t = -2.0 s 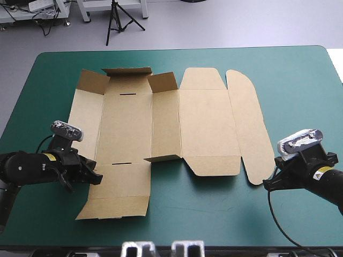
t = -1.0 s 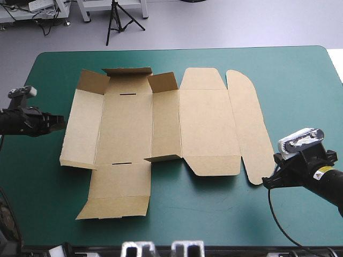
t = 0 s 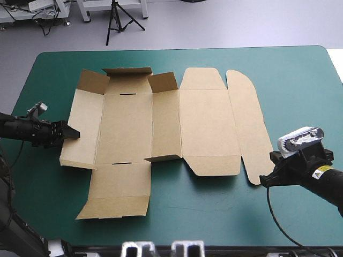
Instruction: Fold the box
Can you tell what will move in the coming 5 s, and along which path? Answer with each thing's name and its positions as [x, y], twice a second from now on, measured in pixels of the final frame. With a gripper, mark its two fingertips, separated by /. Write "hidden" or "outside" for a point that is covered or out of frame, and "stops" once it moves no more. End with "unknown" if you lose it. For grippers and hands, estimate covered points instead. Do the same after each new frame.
brown cardboard box: [165, 135] [167, 132] [170, 128] [181, 118] [179, 141] [185, 153] [185, 157] [181, 158] [180, 157] stops
left gripper: [80, 134]/[76, 138] [87, 119]/[83, 122] [94, 103]/[91, 105] [119, 64]/[116, 63] [144, 65]/[143, 61] [147, 83]/[146, 78] [153, 90]/[152, 85] [160, 90]/[159, 86] stops
right gripper: [270, 156]/[272, 152] [270, 155]/[272, 151] [270, 153]/[272, 149] [277, 136]/[279, 132] [290, 107]/[292, 103] [283, 94]/[285, 90] [275, 80]/[278, 76] [268, 66]/[270, 62] [252, 68]/[253, 64] [240, 83]/[241, 79] [233, 100]/[234, 96]

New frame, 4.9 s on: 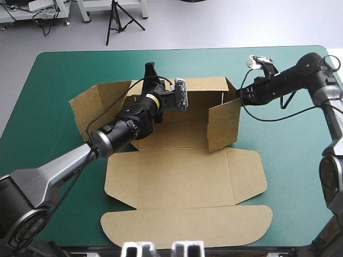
brown cardboard box: [178, 158] [177, 159] [177, 159] [177, 161] [177, 160] [177, 158] [179, 157] [181, 156] [191, 157] [201, 162] [211, 170]
left gripper: [159, 90]/[159, 85] [159, 90]/[159, 86] [160, 92]/[160, 87] [161, 96]/[161, 91] [163, 95]/[162, 90] [164, 93]/[163, 88] [165, 96]/[162, 88] [168, 102]/[162, 87] [180, 113]/[166, 87] [166, 103]/[149, 81] [94, 71]/[84, 63]
right gripper: [236, 95]/[237, 92] [226, 112]/[226, 109] [224, 130]/[224, 117] [217, 128]/[224, 116] [214, 123]/[224, 113] [215, 118]/[225, 111] [218, 114]/[227, 110] [222, 110]/[230, 107] [226, 104]/[233, 103] [228, 101]/[234, 100] [239, 104]/[244, 102]

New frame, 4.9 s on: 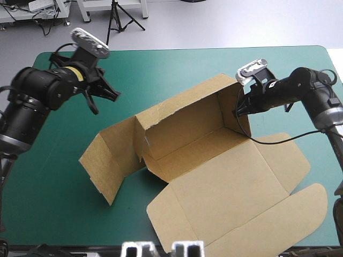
brown cardboard box: [209, 169] [220, 171] [211, 161] [209, 160] [209, 160] [209, 160] [205, 150] [209, 129] [213, 109] [214, 103] [214, 107]
left gripper: [104, 71]/[93, 62] [55, 71]/[46, 66] [65, 100]/[58, 97] [70, 109]/[66, 105] [73, 110]/[71, 107] [84, 112]/[82, 109] [87, 110]/[86, 106] [80, 97]/[79, 93] [73, 85]/[71, 80] [85, 80]/[83, 75] [109, 81]/[108, 76]
right gripper: [237, 103]/[243, 102] [245, 104]/[250, 103] [236, 92]/[244, 90] [232, 65]/[241, 60] [237, 97]/[254, 96] [235, 108]/[245, 107] [233, 95]/[240, 94] [246, 77]/[253, 76] [259, 60]/[265, 59] [259, 53]/[265, 52] [250, 55]/[256, 53]

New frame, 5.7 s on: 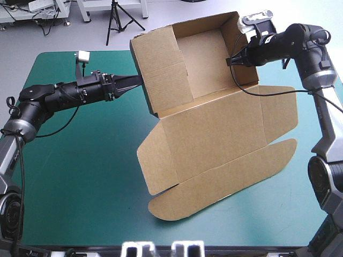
brown cardboard box: [214, 113] [206, 114] [197, 115] [189, 119] [181, 128] [182, 146] [190, 150] [192, 150] [194, 147] [194, 145] [193, 145]
left gripper: [143, 83]/[143, 77] [143, 81]/[138, 77] [142, 79]/[133, 77] [138, 80]/[127, 80] [127, 87]/[118, 87] [133, 101]/[126, 101] [149, 101]/[142, 101] [151, 101]/[144, 101] [160, 89]/[144, 88] [123, 57]/[109, 54] [85, 136]/[78, 132]
right gripper: [238, 57]/[244, 55] [229, 59]/[235, 57] [221, 61]/[227, 60] [214, 65]/[220, 63] [209, 70]/[215, 69] [213, 94]/[219, 93] [226, 102]/[231, 101] [226, 104]/[233, 103] [219, 92]/[241, 90] [226, 77]/[246, 73] [226, 88]/[245, 84]

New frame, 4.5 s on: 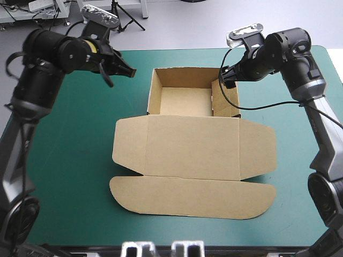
brown cardboard box: [193, 145] [193, 145] [197, 145] [245, 127] [284, 125] [302, 127] [304, 128] stops
left gripper: [121, 55]/[107, 52] [83, 141]/[76, 137] [79, 157]/[73, 153] [79, 157]/[73, 153] [79, 157]/[73, 153] [79, 157]/[73, 153] [80, 156]/[74, 152] [83, 155]/[77, 151] [88, 156]/[83, 152] [93, 165]/[89, 161] [96, 173]/[93, 169]
right gripper: [227, 76]/[246, 72] [226, 89]/[245, 85] [229, 102]/[236, 100] [261, 70]/[268, 68] [316, 78]/[322, 77] [337, 82]/[342, 83] outside outside [285, 88]/[300, 81] [269, 150]/[278, 143] [268, 168]/[275, 163]

